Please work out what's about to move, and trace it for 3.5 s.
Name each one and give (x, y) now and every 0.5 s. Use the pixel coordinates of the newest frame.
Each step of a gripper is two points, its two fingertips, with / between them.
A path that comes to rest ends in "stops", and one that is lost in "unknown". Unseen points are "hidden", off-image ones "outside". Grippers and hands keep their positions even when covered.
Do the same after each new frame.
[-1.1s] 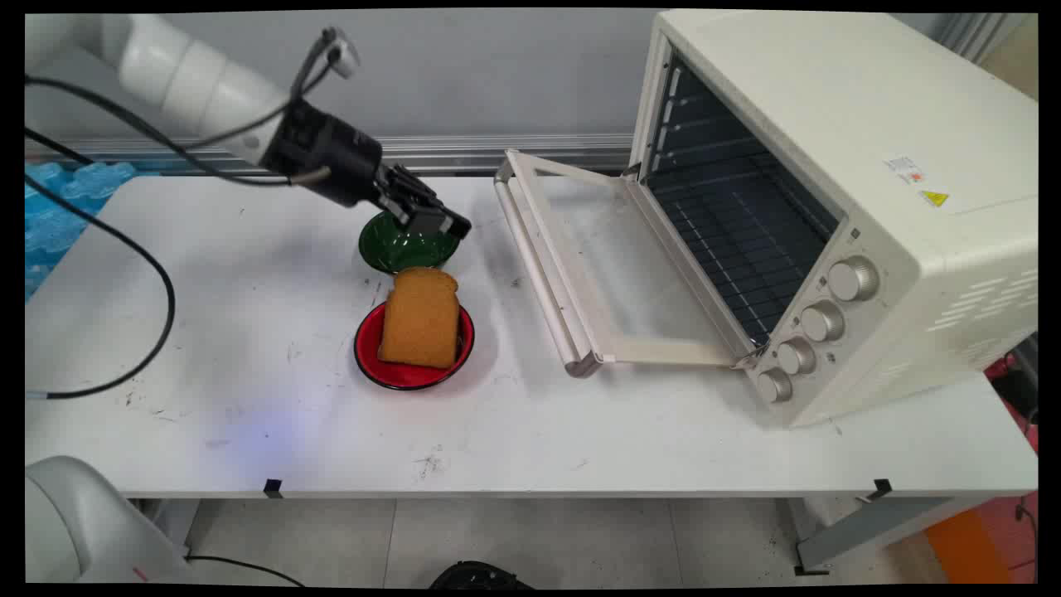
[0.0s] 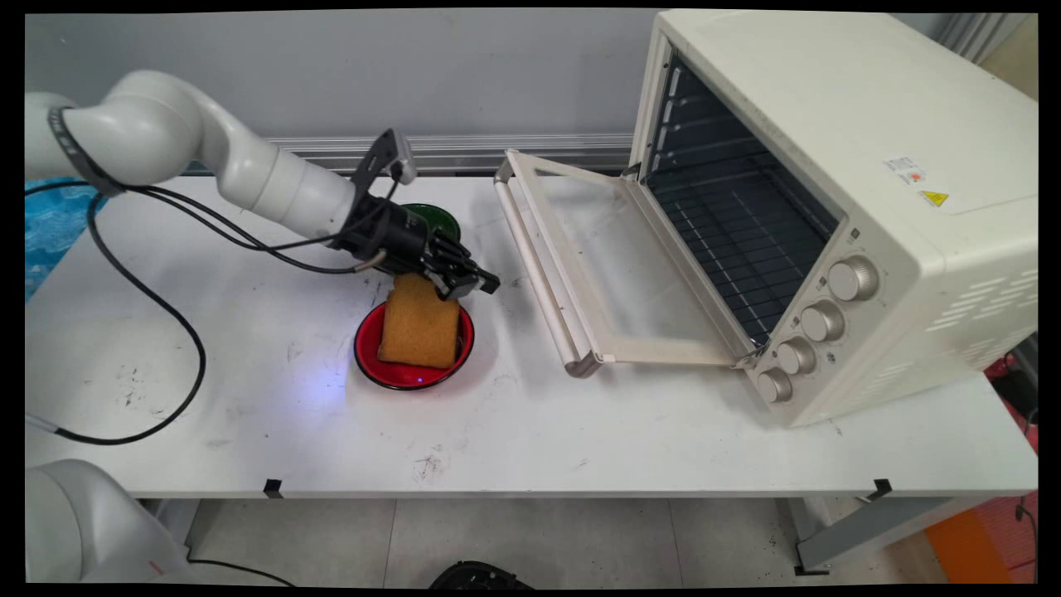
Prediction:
cream oven door with glass window: (615, 262) (615, 262) (615, 262) (615, 262) (618, 255) (626, 246) (639, 234) (658, 219)
black robot gripper: (497, 280)/(489, 292) (511, 281)/(504, 293) (526, 282)/(519, 294) (530, 273)/(525, 284) (535, 257)/(530, 270) (545, 240)/(540, 253) (562, 215)/(557, 228) (591, 183)/(586, 197)

